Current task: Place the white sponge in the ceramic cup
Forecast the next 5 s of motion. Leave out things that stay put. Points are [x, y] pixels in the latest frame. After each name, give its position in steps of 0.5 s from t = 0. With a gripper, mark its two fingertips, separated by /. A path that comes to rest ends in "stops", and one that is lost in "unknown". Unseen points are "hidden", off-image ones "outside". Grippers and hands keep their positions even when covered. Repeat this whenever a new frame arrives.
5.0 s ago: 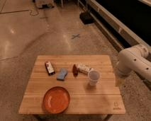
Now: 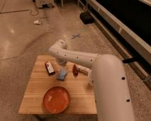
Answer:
white paper cup: [37, 22] [34, 22] [31, 22] [28, 22] [25, 22] [21, 22] [18, 22] [16, 22] [19, 19] [22, 18] [26, 17]
robot's right gripper: [66, 71]/[58, 64] [65, 71]/[57, 64] [65, 71]/[56, 65] [64, 71]/[56, 65] [64, 71]/[56, 65] [64, 71]/[55, 65] [63, 71]/[55, 65] [63, 70]/[54, 65] [64, 72]/[55, 67] [66, 74]/[57, 69] [67, 75]/[58, 70]

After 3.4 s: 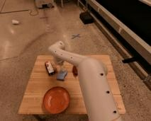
blue sponge: [62, 74] [62, 74] [62, 75] [61, 74] [64, 72] [67, 70] [70, 67] [73, 65] [75, 62] [83, 62] [91, 62]
white paper cup: [16, 22] [18, 20] [21, 18] [25, 17] [27, 17] [30, 17] [32, 17] [34, 18] [36, 18] hidden hidden
robot's right gripper: [63, 70]/[54, 65] [64, 71]/[55, 66] [66, 73]/[57, 68] [67, 74]/[58, 70] [66, 75]/[58, 71] [63, 72]/[61, 71] [62, 67]/[62, 66] [67, 61]/[66, 60] [77, 59]/[76, 59] [87, 59]/[86, 58] [93, 59]/[92, 58]

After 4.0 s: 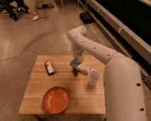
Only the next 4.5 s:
blue sponge: [75, 62] [83, 62] [91, 62] [96, 63] [97, 64] [96, 68] [94, 70] [93, 71] [91, 70] [90, 69]
robot's right gripper: [77, 59]/[76, 59] [87, 59]/[86, 58] [93, 59]/[92, 58] [98, 60]/[97, 59] [101, 61]/[100, 60] [98, 65]/[97, 64] [95, 68]/[94, 67] [96, 70]/[91, 66] [97, 71]/[87, 63] [96, 70]/[89, 64]

